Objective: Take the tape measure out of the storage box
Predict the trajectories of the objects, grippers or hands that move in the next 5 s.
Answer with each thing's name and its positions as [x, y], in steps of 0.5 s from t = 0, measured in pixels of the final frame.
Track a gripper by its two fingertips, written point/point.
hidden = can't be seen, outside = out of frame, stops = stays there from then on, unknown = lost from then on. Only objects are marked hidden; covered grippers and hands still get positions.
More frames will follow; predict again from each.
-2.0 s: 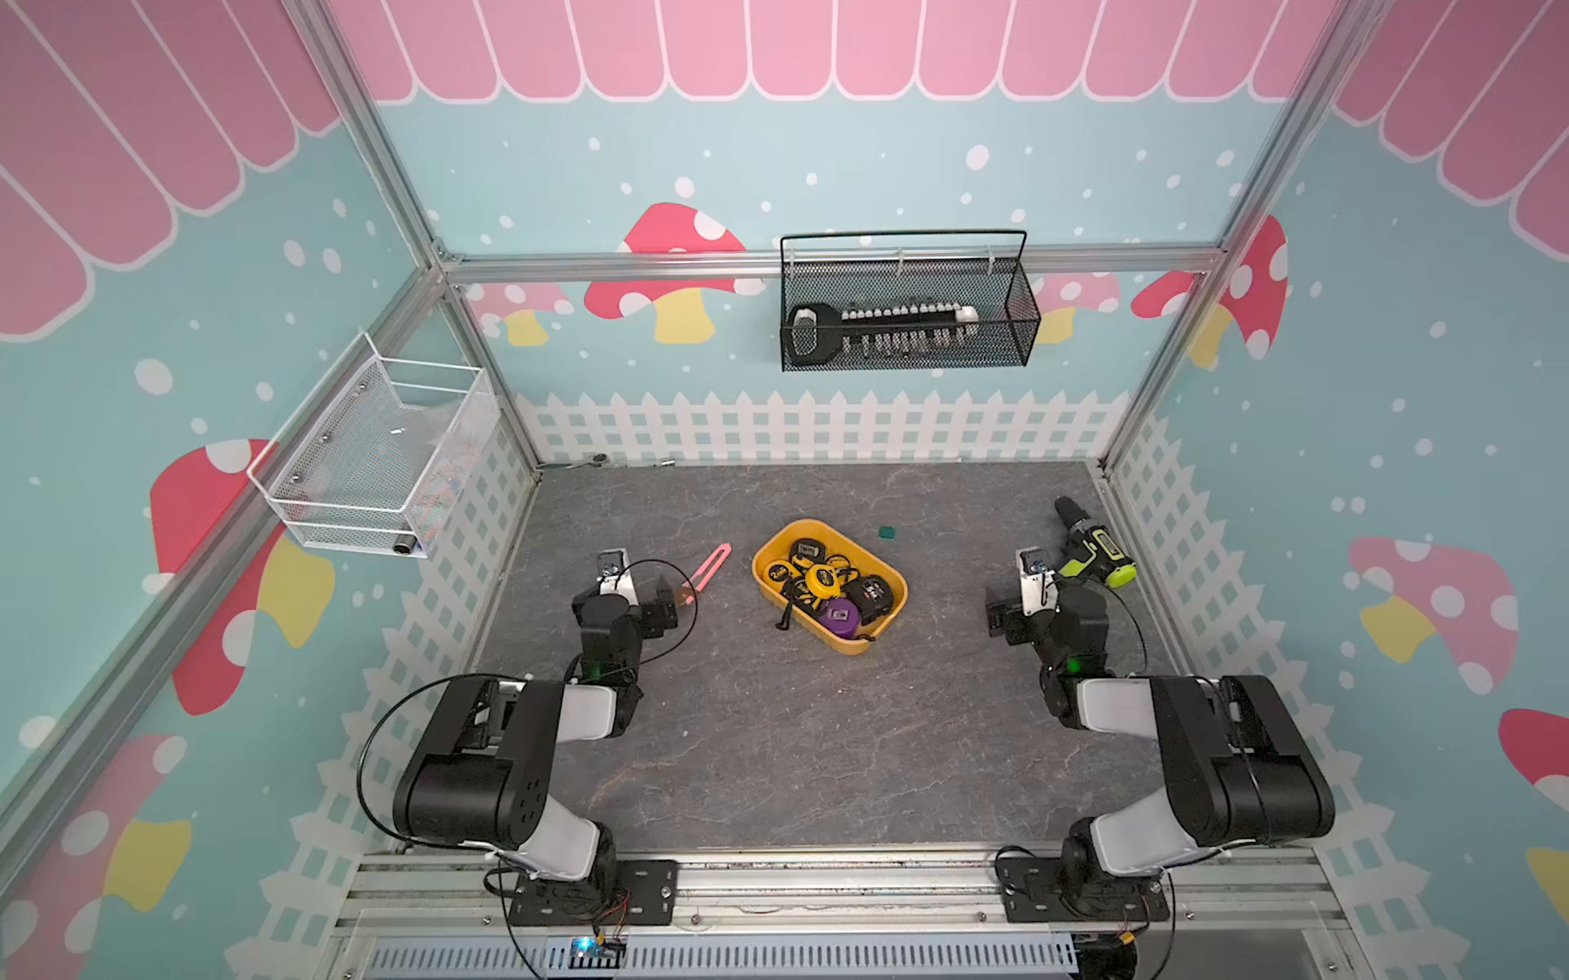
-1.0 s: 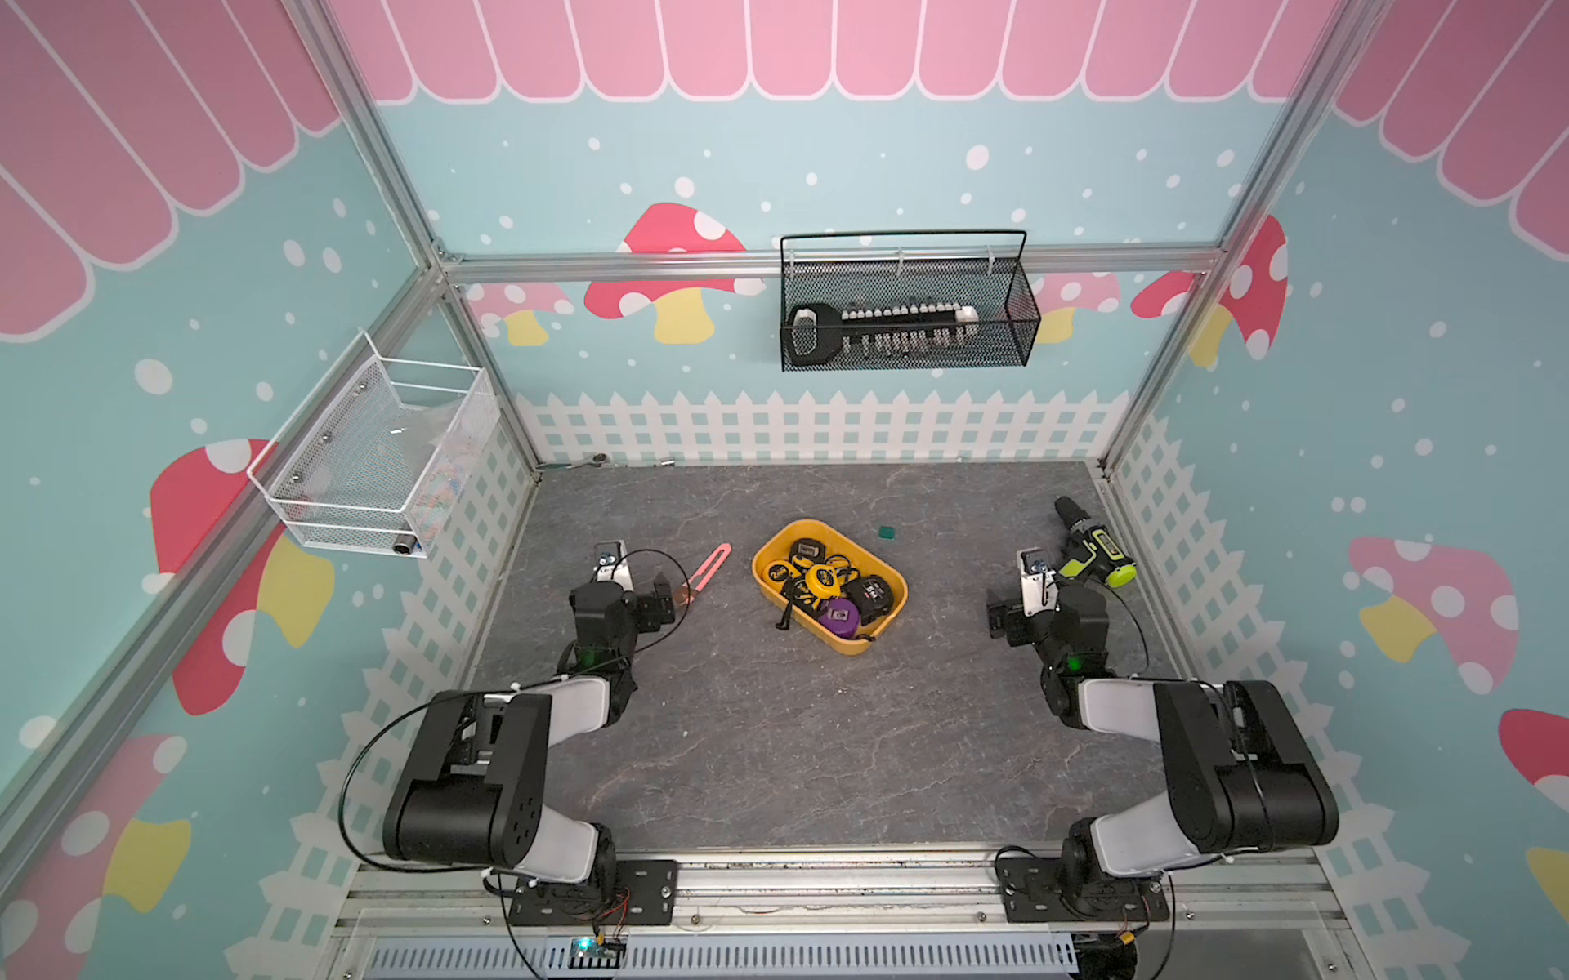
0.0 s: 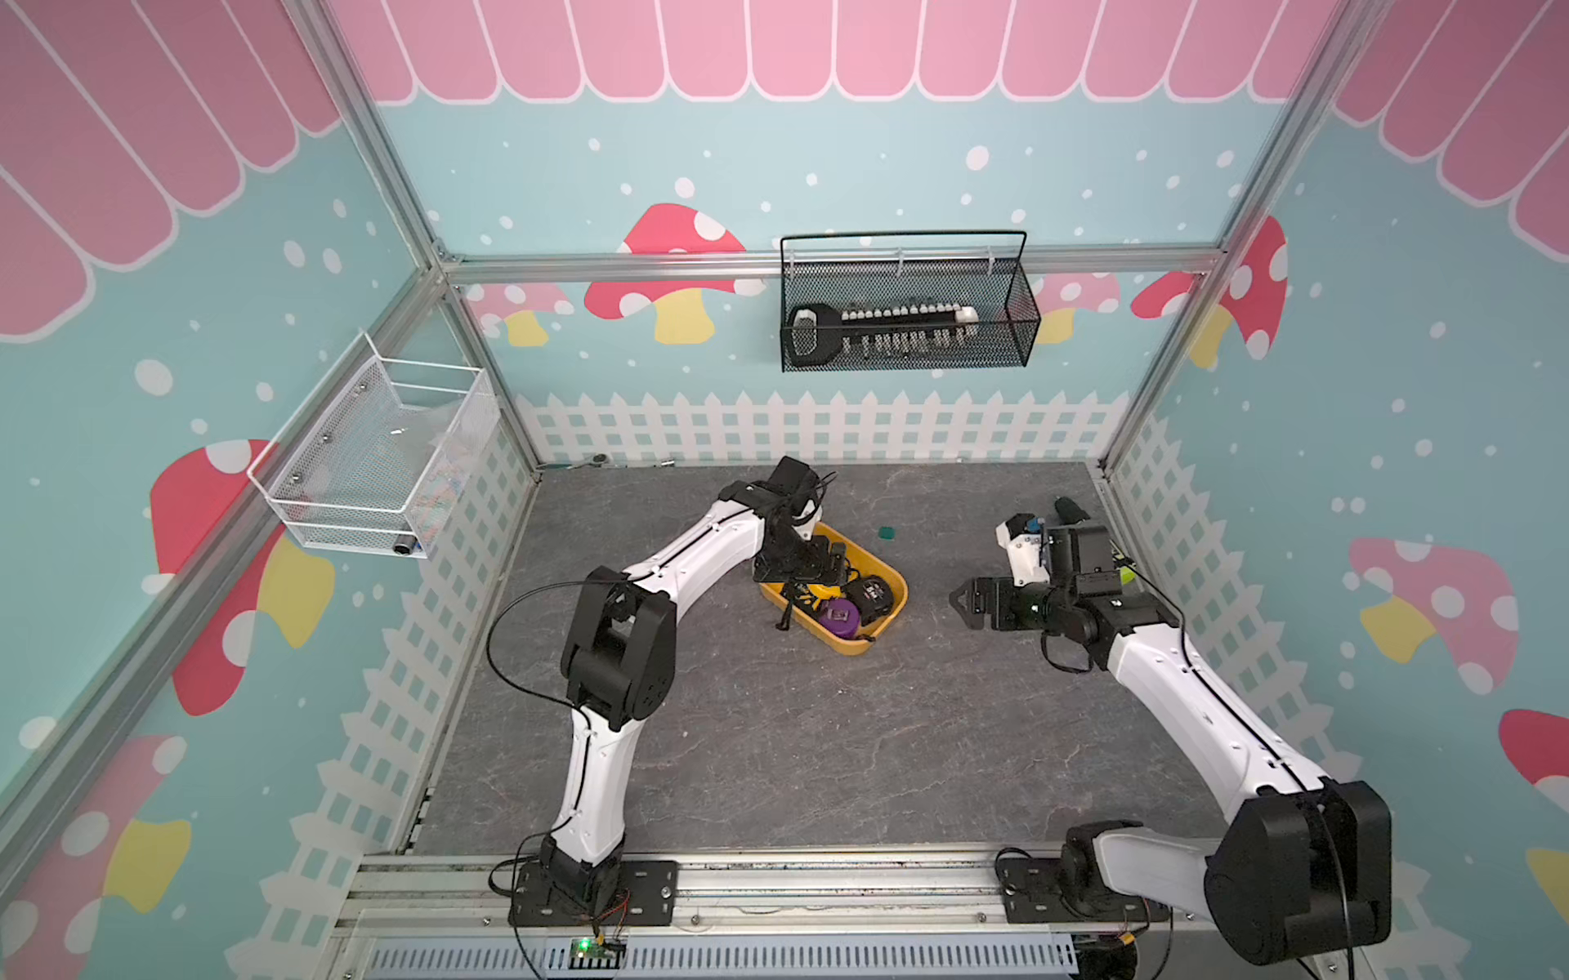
yellow tape measure: [824, 583] [826, 583] [831, 581] [841, 583] [848, 577] [859, 577] [884, 580] [950, 608] [998, 666] stops
robot's left gripper: [789, 579]/[842, 581] [795, 580]/[827, 574] [814, 583]/[831, 579] [830, 580]/[838, 577] [842, 563]/[850, 560] [850, 573]/[858, 570] [835, 574]/[870, 563] [808, 536]/[861, 542] [792, 546]/[842, 565] [829, 559]/[876, 589] [845, 587]/[892, 614]
robot's right gripper: [952, 597]/[1005, 596] [947, 608]/[995, 608] [943, 610]/[984, 611] [911, 602]/[943, 601] [860, 600]/[893, 583] [842, 593]/[871, 576] [847, 586]/[872, 575] [965, 609]/[997, 608] [974, 674]/[1006, 676] [991, 668]/[1024, 670] [989, 653]/[1046, 656]

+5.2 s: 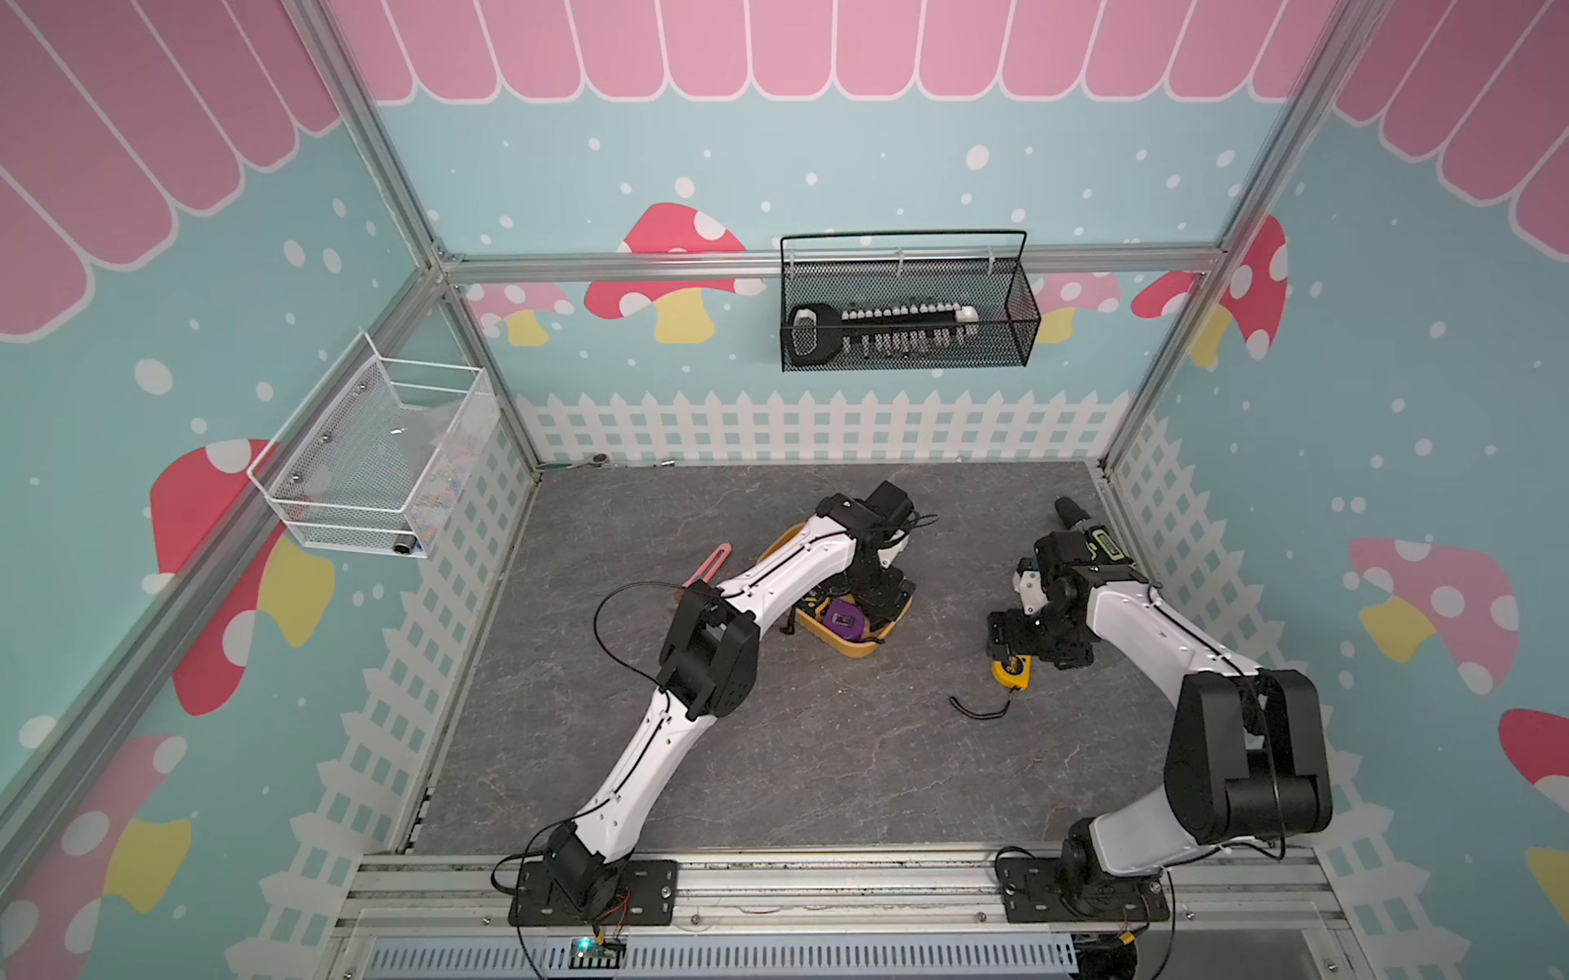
black tape measure: [880, 600] [880, 597] [865, 579] [853, 559] [857, 550] [864, 545] [889, 554] [974, 587] [978, 617] stops
robot's left gripper: [849, 589]/[897, 614] [856, 591]/[900, 609] [857, 593]/[892, 606] [824, 554]/[864, 550] [846, 573]/[883, 558] [847, 563]/[883, 546] [825, 556]/[879, 546] [794, 549]/[849, 561] [779, 557]/[833, 564] stops
robot's right gripper: [989, 651]/[1047, 654] [984, 648]/[1042, 651] [974, 639]/[1028, 642] [928, 612]/[967, 612] [867, 578]/[896, 581] [860, 557]/[870, 561] [891, 570]/[903, 577] [973, 584]/[985, 595] [969, 613]/[994, 631] [991, 574]/[1031, 587] [981, 589]/[1019, 600]

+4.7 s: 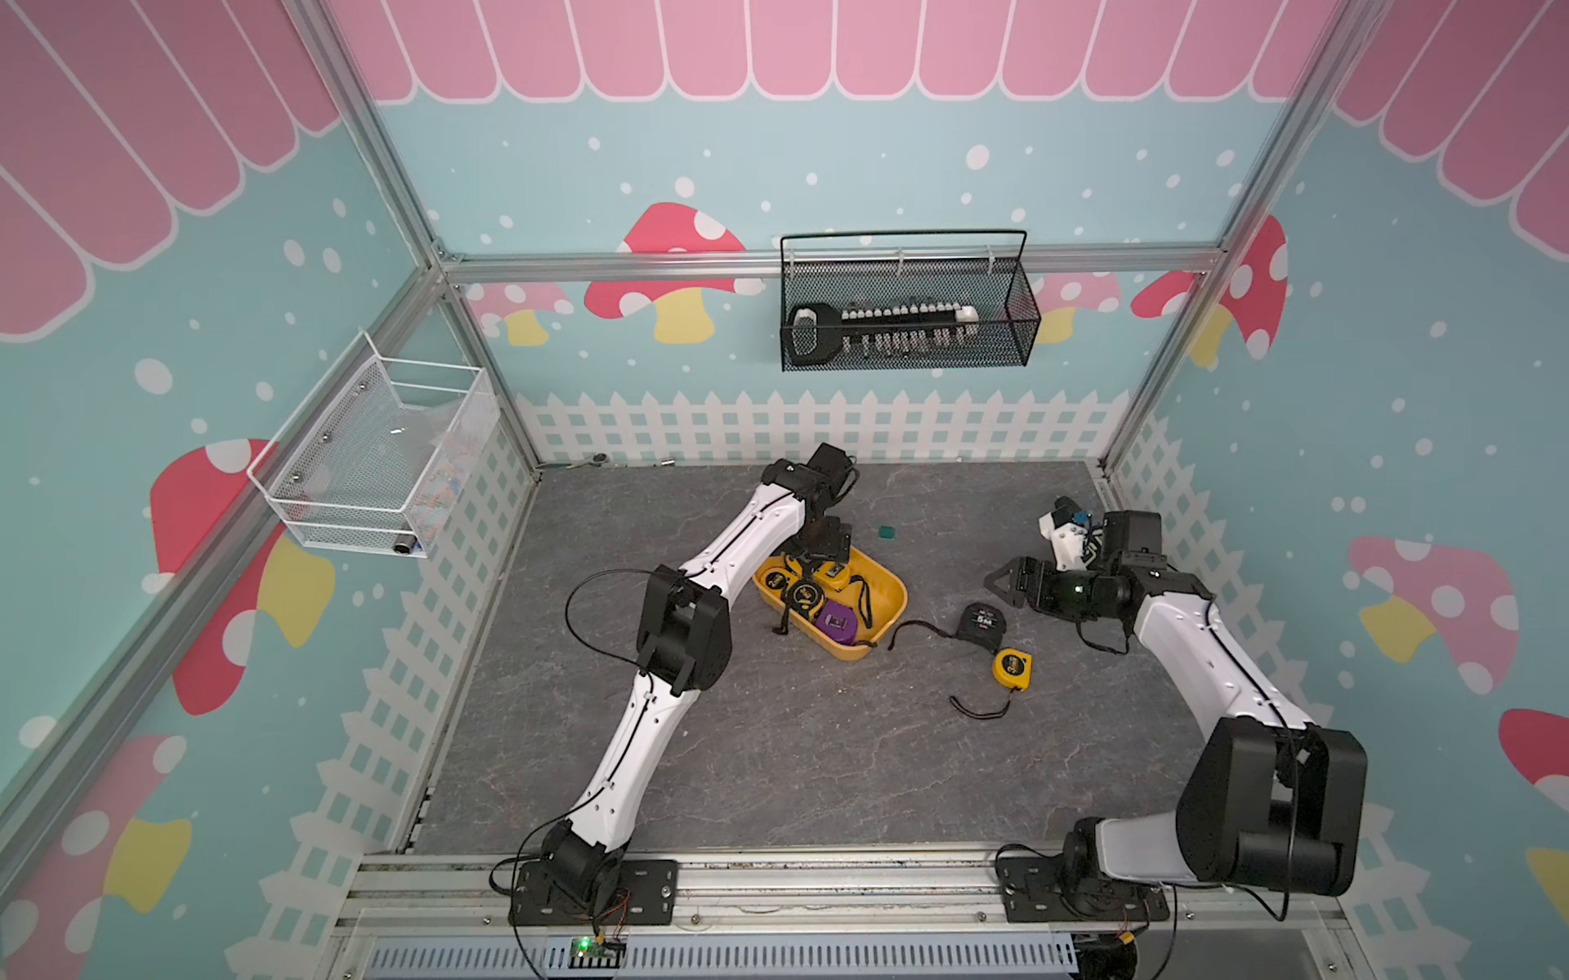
black tape measure with yellow trim: [807, 554] [814, 559] [815, 559] [821, 551] [855, 564] [878, 580] [899, 578] [930, 562] [946, 563] [956, 574] [959, 576]
robot's left gripper: [781, 553]/[834, 557] [789, 561]/[830, 561] [796, 567]/[828, 567] [806, 559]/[840, 562] [849, 572]/[880, 580] [870, 580]/[898, 596] [871, 580]/[899, 599] [837, 535]/[886, 561] [811, 574]/[857, 599] [828, 560]/[872, 588] [820, 580]/[858, 606]
robot's right gripper: [987, 582]/[1026, 593] [978, 592]/[1016, 602] [971, 597]/[1008, 606] [954, 585]/[979, 596] [910, 560]/[920, 577] [886, 565]/[894, 587] [875, 569]/[877, 579] [929, 562]/[933, 572] [941, 546]/[950, 558] [951, 543]/[983, 567] [982, 517]/[1024, 535]

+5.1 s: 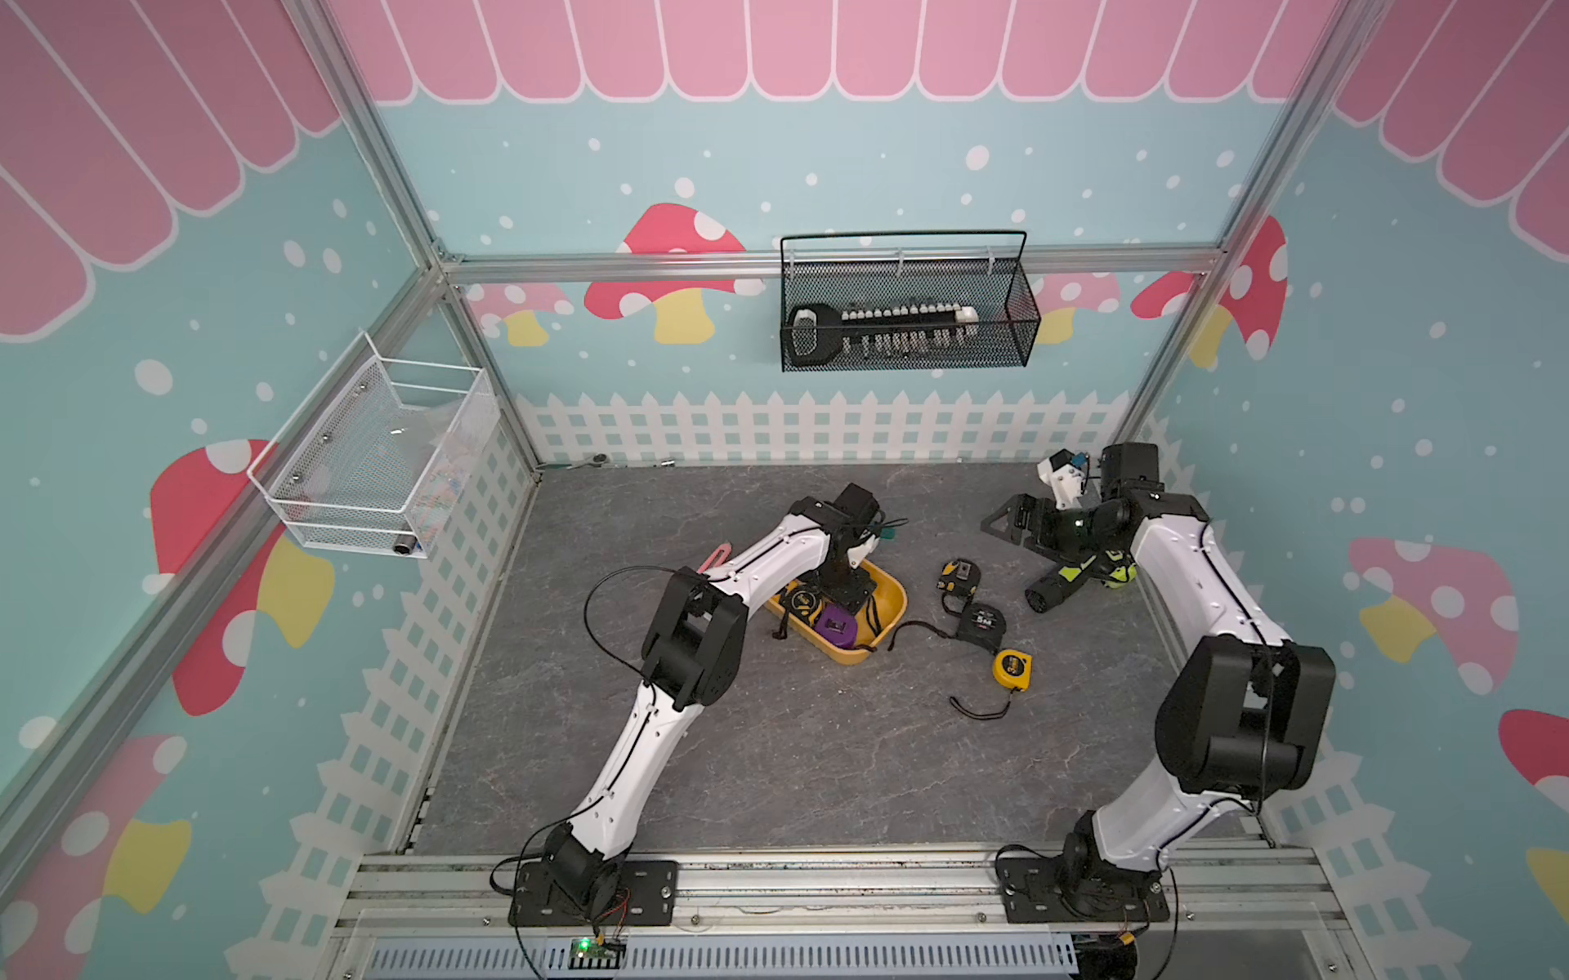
small yellow tape measure: hidden [843, 578] [865, 549] [875, 568] [883, 573] [964, 566] [1000, 610] [1001, 556] [985, 551] stops
robot's left gripper: [822, 585]/[857, 608] [829, 581]/[854, 593] [857, 544]/[881, 561] [868, 564]/[890, 583] [866, 567]/[893, 591] [826, 518]/[874, 555] [820, 601]/[863, 635] [825, 591]/[866, 627] [790, 574]/[836, 604] [784, 582]/[829, 612] [800, 588]/[829, 608]
robot's right gripper: [984, 526]/[1025, 543] [961, 575]/[993, 594] [906, 550]/[921, 575] [880, 548]/[888, 569] [863, 561]/[867, 571] [957, 547]/[961, 556] [993, 596]/[1000, 605] [993, 538]/[1002, 548] [978, 535]/[992, 549] [986, 505]/[1023, 527] [980, 536]/[1022, 554]

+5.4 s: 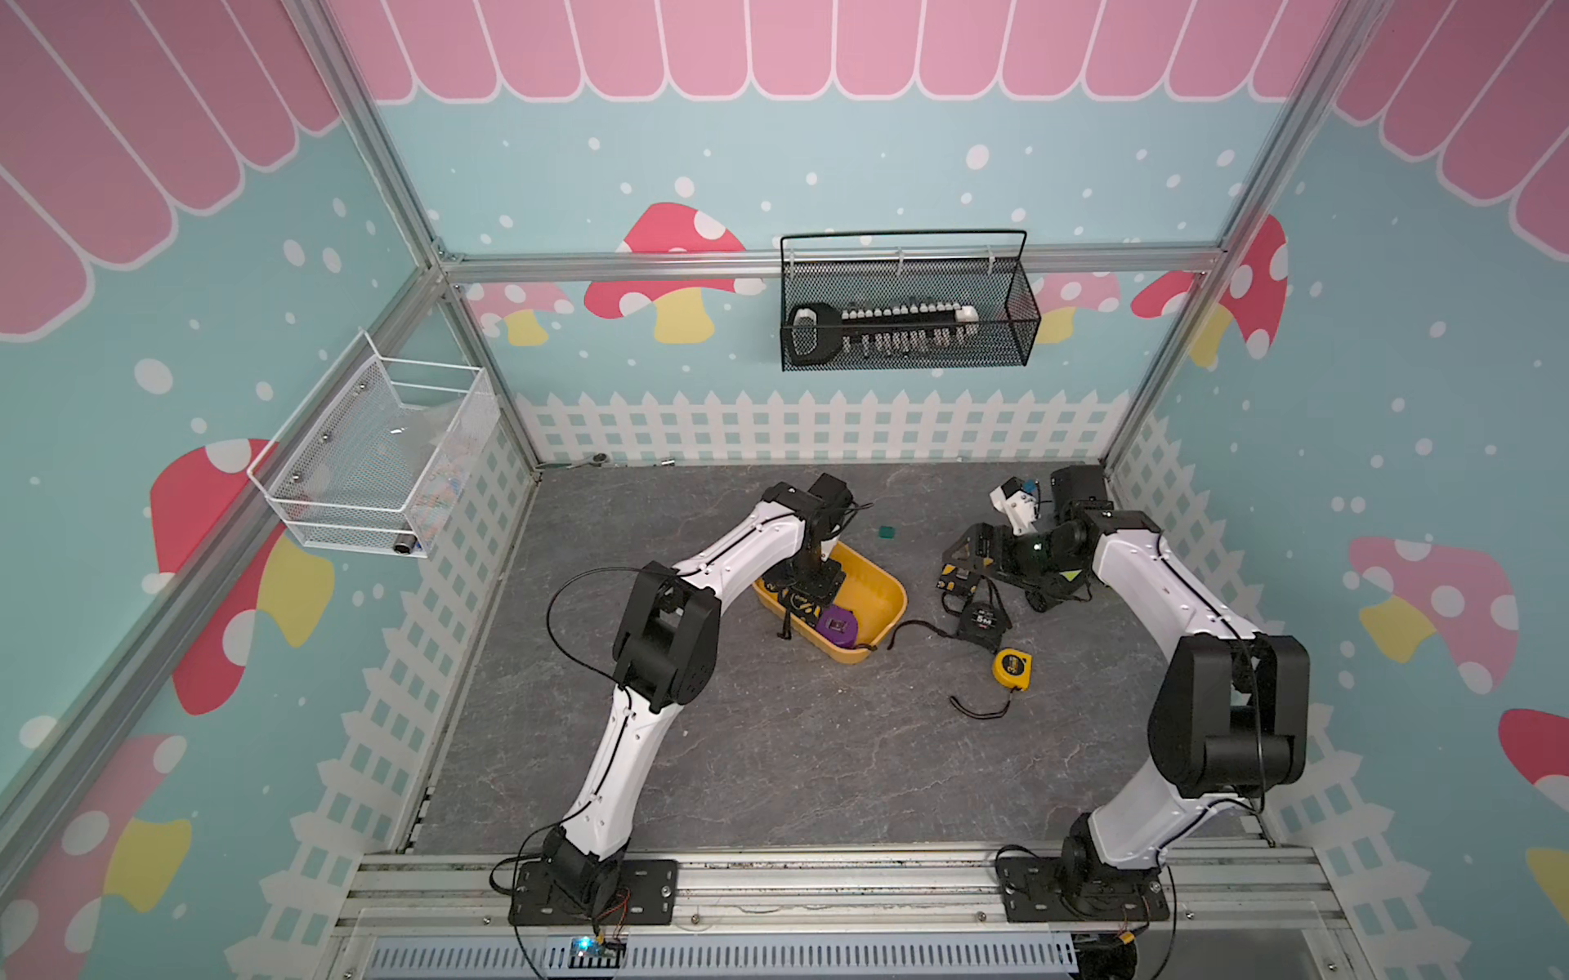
black and yellow round tape measure: [804, 600] [802, 598] [803, 592] [829, 578] [859, 582] [871, 589] [899, 566] [930, 523] [924, 546] [930, 556] [932, 556]
robot's left gripper: [787, 588]/[824, 605] [776, 599]/[814, 613] [784, 605]/[817, 617] [816, 558]/[850, 569] [848, 579]/[876, 597] [853, 591]/[880, 610] [824, 562]/[870, 592] [773, 567]/[823, 590] [765, 573]/[816, 593] [762, 575]/[811, 595] [784, 579]/[830, 605]
robot's right gripper: [945, 558]/[987, 572] [926, 560]/[967, 572] [925, 560]/[965, 574] [901, 560]/[920, 580] [877, 562]/[886, 585] [856, 579]/[861, 591] [867, 572]/[872, 583] [939, 493]/[944, 504] [919, 530]/[930, 543] [938, 504]/[972, 525] [936, 539]/[973, 556]

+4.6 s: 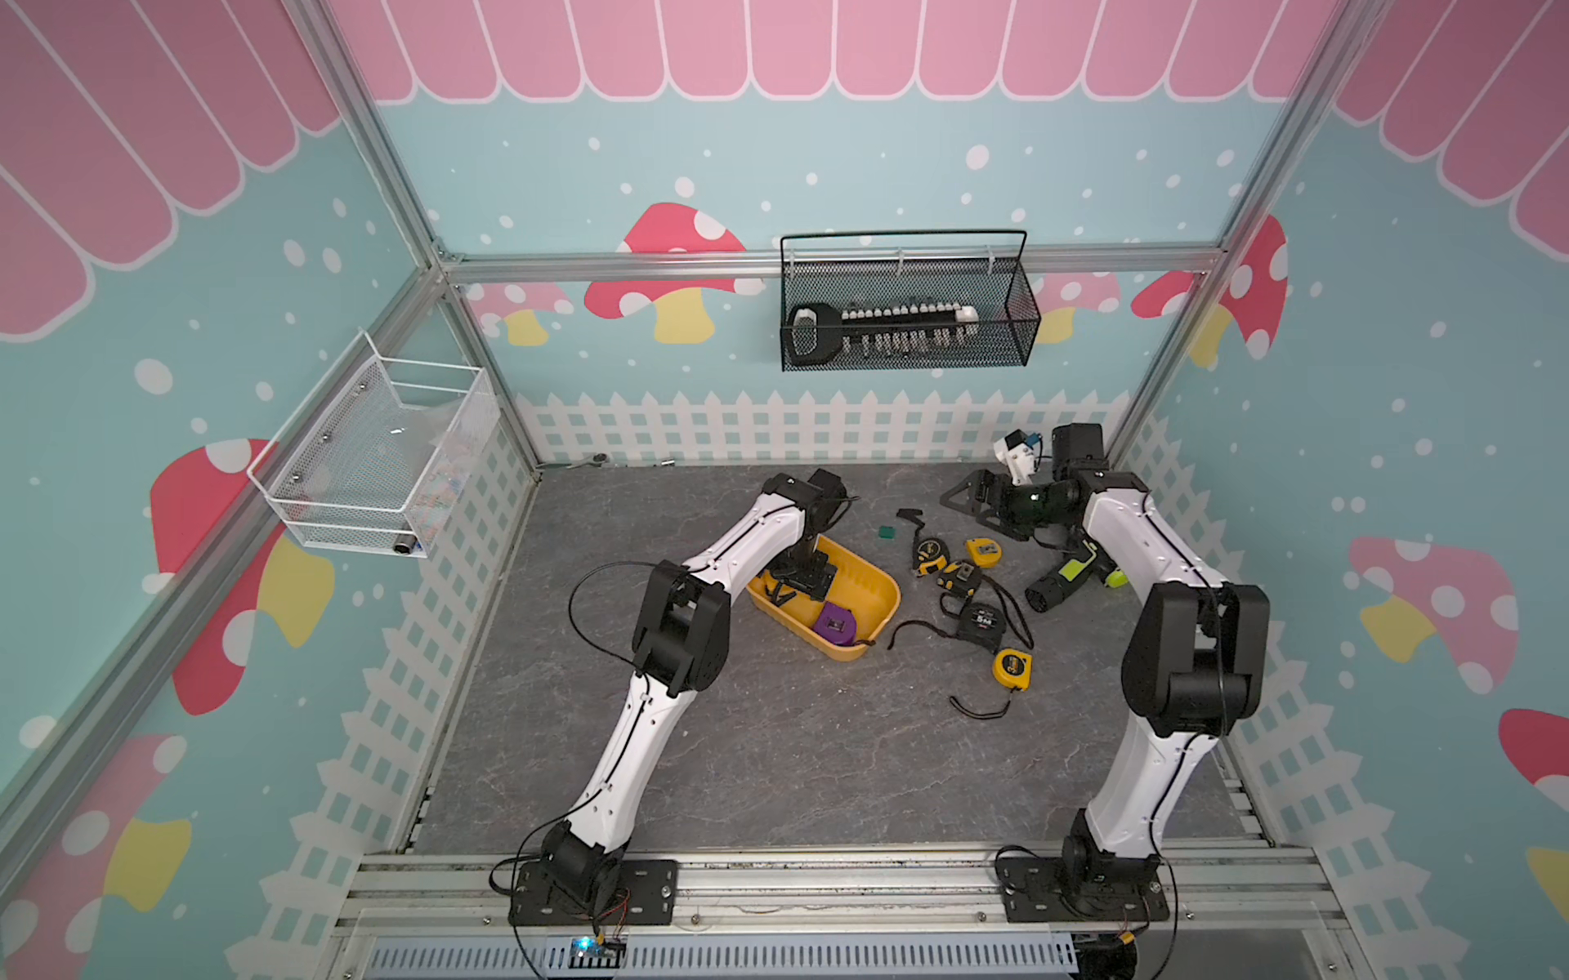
yellow tape measure with black label: [787, 573] [799, 572] [807, 571] [812, 564] [820, 551] [836, 569] [867, 571] [938, 573] [912, 622] stops
purple tape measure: [836, 625] [837, 625] [838, 625] [838, 625] [838, 625] [838, 625] [838, 625] [838, 625] [833, 627] [817, 623] [797, 630]
robot's left gripper: [762, 576]/[811, 597] [783, 578]/[830, 604] [779, 570]/[822, 591] [800, 580]/[826, 593] [810, 544]/[838, 558] [826, 565]/[852, 580] [809, 548]/[858, 578] [812, 593]/[857, 625] [815, 601]/[858, 633] [813, 607]/[843, 631] [792, 570]/[823, 588]
robot's right gripper: [943, 501]/[977, 520] [934, 543]/[971, 560] [918, 547]/[957, 560] [908, 552]/[941, 565] [886, 543]/[904, 564] [833, 551]/[843, 570] [850, 554]/[853, 561] [928, 569]/[935, 575] [894, 596]/[923, 613] [924, 546]/[965, 557] [912, 560]/[945, 575]

